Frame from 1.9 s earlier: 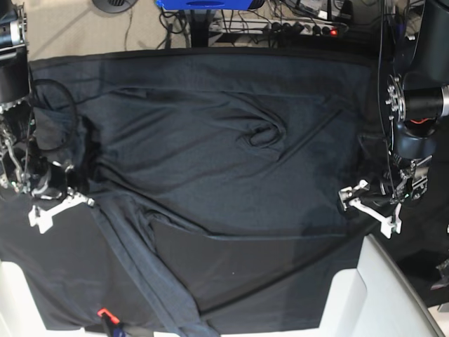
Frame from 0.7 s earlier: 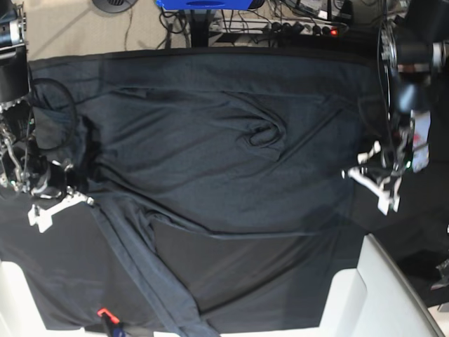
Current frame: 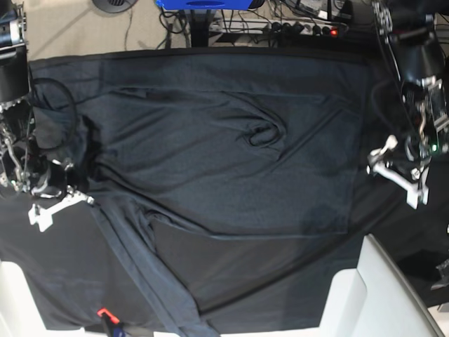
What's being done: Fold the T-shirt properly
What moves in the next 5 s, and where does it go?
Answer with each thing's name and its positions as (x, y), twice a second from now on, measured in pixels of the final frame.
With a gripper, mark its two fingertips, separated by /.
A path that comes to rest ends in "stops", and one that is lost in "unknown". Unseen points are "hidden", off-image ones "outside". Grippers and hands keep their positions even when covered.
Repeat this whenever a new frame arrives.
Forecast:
robot's left gripper: (395, 176)/(371, 183) (368, 183)/(342, 192) (346, 189)/(329, 194) (341, 187)/(341, 187) (347, 167)/(346, 167) (354, 166)/(339, 166) (395, 181)/(370, 186) (367, 189)/(342, 195) (341, 205)/(334, 207) (349, 222)/(348, 222) (353, 234)/(353, 235)
robot's right gripper: (82, 197)/(81, 196) (82, 196)/(81, 195) (79, 196)/(78, 196) (79, 196)/(78, 196) (79, 196)/(78, 195) (79, 196)/(79, 195) (80, 196)/(79, 195) (79, 196)/(78, 195) (80, 197)/(79, 196) (74, 199)/(73, 198) (63, 222)/(62, 221)

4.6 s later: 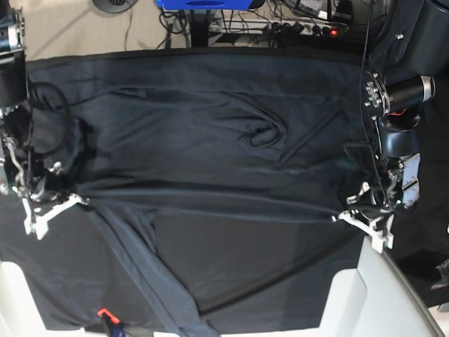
robot's left gripper: (350, 224)/(349, 224) (353, 235)/(353, 235) (353, 238)/(352, 238) (354, 235)/(353, 235) stops
robot's right gripper: (70, 201)/(69, 200) (63, 225)/(62, 224) (56, 214)/(55, 214) (69, 218)/(68, 218) (80, 227)/(54, 227) (81, 195)/(61, 195) (77, 185)/(58, 185) (66, 189)/(62, 189) (52, 205)/(52, 205) (52, 197)/(43, 196) (72, 220)/(51, 219)

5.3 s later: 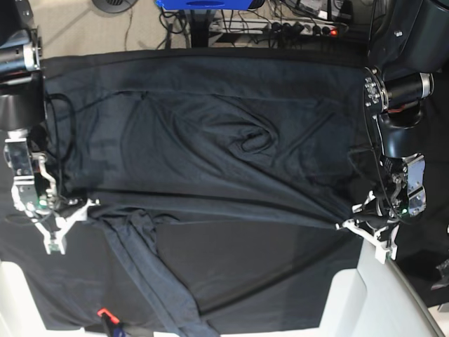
dark blue long-sleeved T-shirt: (201, 152) (201, 152) (201, 152) (200, 153) (200, 153) (199, 150) (197, 147) (195, 144) (194, 140) stops
robot's left gripper: (355, 233)/(354, 233) (355, 232)/(354, 233) (355, 232)/(354, 233) (355, 234)/(354, 235) (354, 232)/(353, 232) (351, 212)/(350, 212) (346, 188)/(345, 188) (354, 181)/(353, 181) (356, 170)/(355, 170) (358, 155)/(357, 155) (358, 158)/(357, 158)
robot's right gripper: (79, 217)/(58, 216) (87, 219)/(67, 218) (75, 224)/(75, 224) (64, 235)/(63, 235) (64, 232)/(63, 232) (66, 216)/(65, 216) (57, 196)/(56, 196) (61, 184)/(61, 183) (59, 163)/(58, 163) (62, 155)/(61, 155) (38, 164)/(38, 163)

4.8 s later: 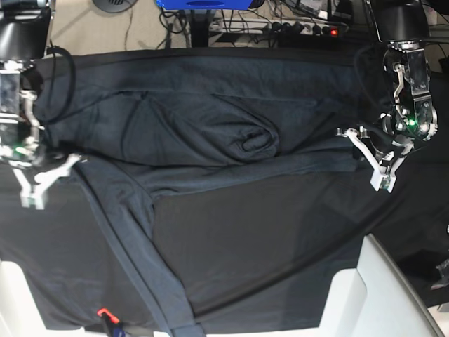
robot's right gripper: (63, 171)/(46, 168) (56, 147)/(55, 147) (72, 153)/(72, 153) (55, 160)/(55, 160) (56, 157)/(55, 157) (60, 170)/(59, 170) (65, 176)/(65, 176) (50, 174)/(50, 174) (32, 179)/(32, 179) (31, 190)/(30, 190) (45, 173)/(44, 173)

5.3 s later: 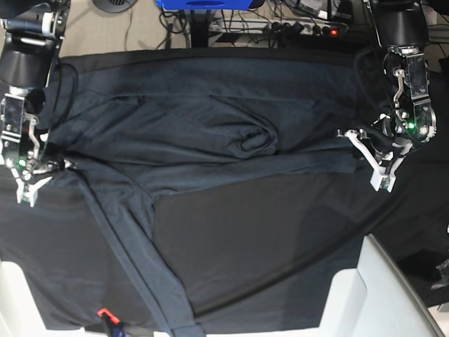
robot's right gripper: (47, 165)/(47, 165) (44, 173)/(44, 173) (36, 179)/(35, 179) (29, 198)/(29, 198) (34, 185)/(34, 185) (39, 181)/(38, 181) (42, 184)/(42, 184) (27, 195)/(27, 195) (28, 204)/(28, 204) (58, 192)/(54, 191) (80, 189)/(61, 183)

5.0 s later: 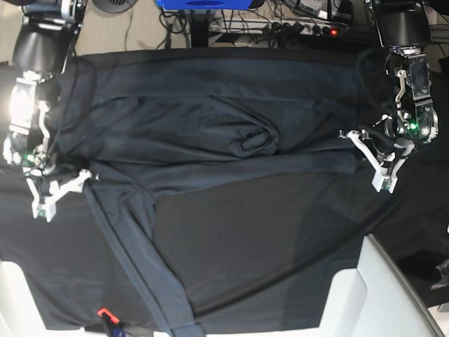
dark blue long-sleeved T-shirt: (194, 139) (194, 139) (194, 139) (194, 139) (194, 139) (192, 139) (190, 139) (187, 138) (185, 138) stops
robot's left gripper: (360, 158)/(359, 158) (360, 158)/(359, 158) (360, 158)/(360, 158) (360, 158)/(360, 158) (360, 158)/(360, 158) (361, 158)/(360, 158) (364, 165)/(363, 165) (367, 157)/(366, 157) (367, 145)/(366, 145) (366, 136)/(365, 136) (366, 135)/(365, 135)
robot's right gripper: (80, 189)/(61, 183) (82, 181)/(66, 176) (81, 177)/(73, 175) (76, 177)/(75, 177) (79, 189)/(64, 185) (71, 182)/(71, 182) (64, 178)/(63, 177) (49, 174)/(49, 174) (45, 164)/(45, 164) (47, 148)/(46, 148) (44, 139)/(44, 139)

